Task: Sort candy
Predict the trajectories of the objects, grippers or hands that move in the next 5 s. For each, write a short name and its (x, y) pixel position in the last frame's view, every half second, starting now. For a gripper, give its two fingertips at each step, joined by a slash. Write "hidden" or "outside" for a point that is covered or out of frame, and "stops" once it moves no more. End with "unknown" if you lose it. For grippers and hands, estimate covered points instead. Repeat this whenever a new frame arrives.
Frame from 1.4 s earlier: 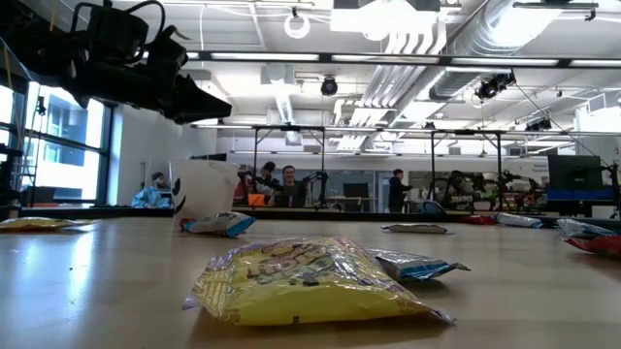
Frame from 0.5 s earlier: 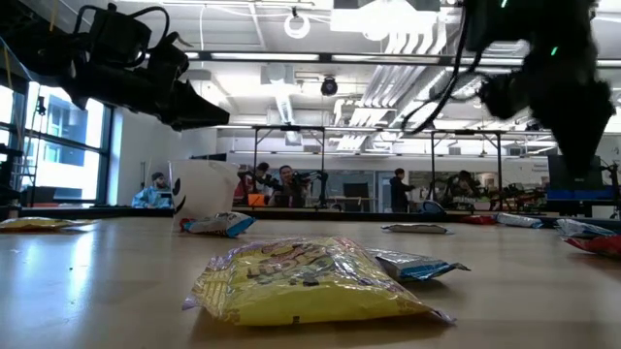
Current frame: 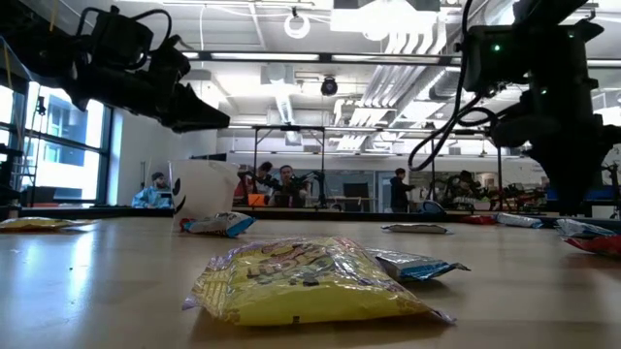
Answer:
white and blue candy packet: (584, 229) (574, 229) (565, 230) (496, 191) (389, 127) (343, 87) (337, 64) (332, 42) (332, 44) (321, 52) hidden
robot's left gripper: (229, 124)/(229, 121) (226, 133)/(227, 129) (226, 133)/(227, 129) (226, 133)/(227, 129) (230, 122)/(226, 119) (271, 68)/(267, 71) (311, 50)/(304, 55) (314, 43)/(309, 46) (311, 45)/(311, 45) (296, 51)/(296, 51) (156, 4)/(156, 4)
robot's right gripper: (571, 207)/(575, 207) (569, 208)/(596, 205) (595, 248)/outside (544, 218)/(546, 217) (395, 135)/(395, 136) (358, 65)/(358, 65) (362, 48)/(362, 48) (363, 48)/(363, 48) (362, 49)/(362, 51) (375, 66)/(370, 86) (378, 94)/(378, 95)

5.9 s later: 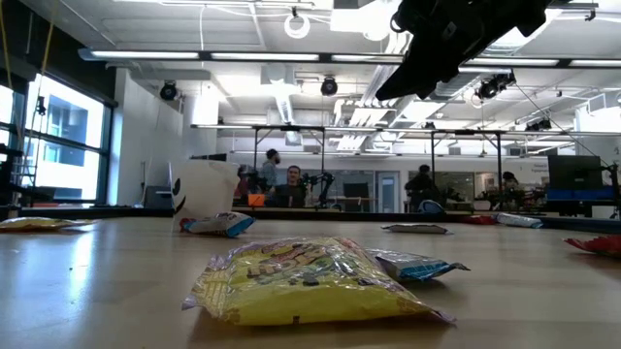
red candy packet: (208, 225) (208, 225) (208, 225) (208, 225) (208, 225) (214, 225) (232, 213) (236, 159) (213, 133) (208, 161) hidden
robot's left gripper: outside outside outside (207, 94)/(206, 94) (208, 184)/(205, 184) (205, 221)/(188, 229) (202, 224)/(199, 226) (231, 139)/(231, 139) (201, 134)/(201, 134) (204, 158)/(204, 159) (218, 139)/(222, 142)
robot's right gripper: (377, 98)/(377, 98) (378, 98)/(378, 98) (381, 102)/(381, 102) (428, 143)/(428, 143) (438, 148)/(438, 148) (430, 149)/(430, 149) (429, 149)/(429, 149) (426, 148)/(426, 148) (422, 145)/(422, 145) (419, 143)/(419, 143) (419, 172)/(419, 173)

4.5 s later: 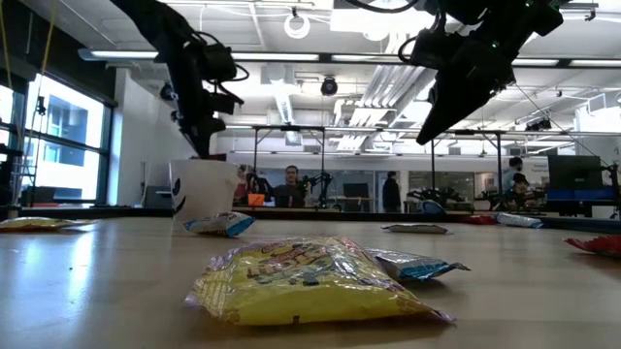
flat silver candy packet: (416, 229) (416, 229) (416, 229) (393, 208) (369, 188) (353, 165) (345, 145) (346, 142) (344, 142) (334, 192) (329, 228)
robot's left gripper: (204, 158)/(204, 159) (218, 139)/(222, 142) (241, 105)/(244, 105) (254, 90)/(256, 86) (261, 112)/(263, 102) (303, 144)/(311, 126) (321, 144)/(329, 122) (321, 143)/(328, 119) (321, 142)/(327, 117) (324, 138)/(330, 114) (304, 179)/(307, 170)
robot's right gripper: (419, 143)/(419, 143) (419, 172)/(419, 173) (439, 233)/(442, 227) (442, 242)/(443, 240) (408, 216)/(408, 215) (369, 169)/(369, 169) (362, 157)/(362, 156) (361, 154)/(361, 153) (363, 157)/(363, 156) (356, 147)/(357, 146) (365, 163)/(365, 162)

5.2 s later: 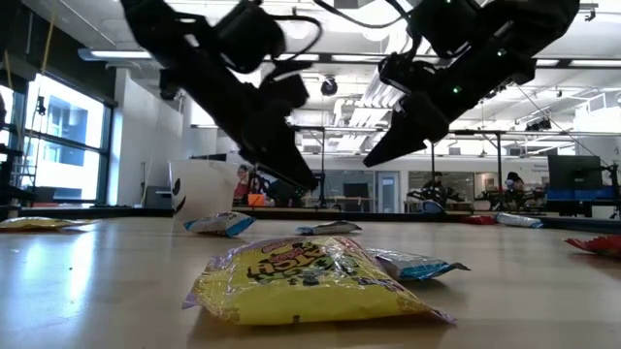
flat silver candy packet: (329, 228) (328, 228) (318, 209) (291, 162) (212, 37) hidden hidden hidden hidden hidden hidden
robot's left gripper: (310, 188)/(315, 188) (324, 224)/(331, 227) (322, 226)/(324, 227) (306, 164)/(306, 164) outside outside outside outside outside (179, 56)/(178, 55) (183, 58)/(182, 57)
robot's right gripper: (364, 165)/(366, 163) (387, 185)/(389, 180) (387, 184)/(388, 180) (388, 186)/(390, 181) (386, 183)/(387, 179) (382, 179)/(383, 176) (379, 173)/(380, 171) (414, 158)/(411, 158) (561, 108)/(543, 125) outside outside

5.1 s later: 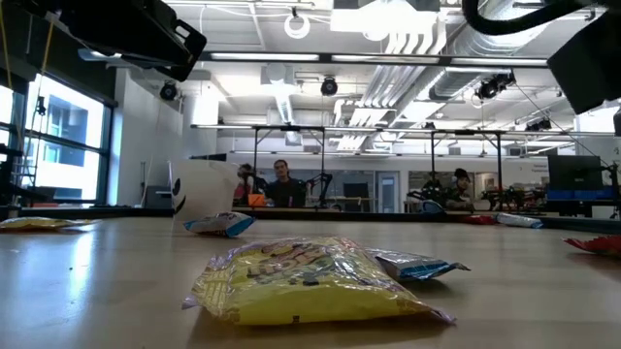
silver and blue candy packet: (404, 265) (404, 265) (404, 265) (404, 265) (404, 265) (404, 265) (404, 265) (404, 265) (404, 265) (387, 264) (369, 261)
yellow Sour Patch candy bag: (309, 282) (309, 282) (309, 282) (309, 282) (309, 282) (309, 282) (309, 282) (309, 282) (309, 282) (301, 284) (296, 285)
robot's left gripper: (182, 58)/(182, 58) (190, 109)/(190, 109) (211, 106)/(211, 106) (234, 117)/(234, 117) (233, 118)/(233, 118) (234, 118)/(232, 118) (235, 97)/(233, 96) (285, 194)/(282, 196) (314, 217)/(288, 236) (314, 220)/(289, 239) (312, 225)/(284, 248)
robot's right gripper: outside outside outside outside outside outside outside (511, 113)/(511, 113) (438, 164)/(438, 164) (413, 265)/(412, 265) (398, 259)/(398, 259)

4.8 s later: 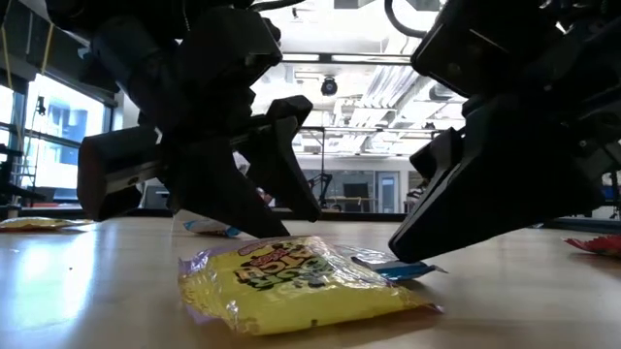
silver and blue candy packet: (375, 263) (361, 258) (348, 253) (337, 252) (334, 250) (335, 238) (316, 233) (291, 231) (223, 68) hidden hidden
yellow Sour Patch candy bag: (296, 285) (296, 285) (295, 285) (291, 286) (290, 286) (289, 287) (289, 287) (288, 288) (275, 291) stops
robot's left gripper: (315, 219)/(287, 240) (311, 232)/(284, 255) (311, 233)/(283, 255) (310, 228)/(283, 254) (312, 224)/(291, 247) (313, 228)/(299, 245) (297, 229)/(297, 229) (246, 216)/(245, 217) (198, 54)/(198, 55) outside outside
robot's right gripper: (403, 270)/(403, 270) (390, 233)/(390, 233) (408, 247)/(408, 247) (389, 287)/(389, 287) (390, 289)/(390, 289) (388, 288)/(388, 288) (387, 286)/(386, 286) (390, 260)/(370, 251) (401, 247)/(383, 235) stops

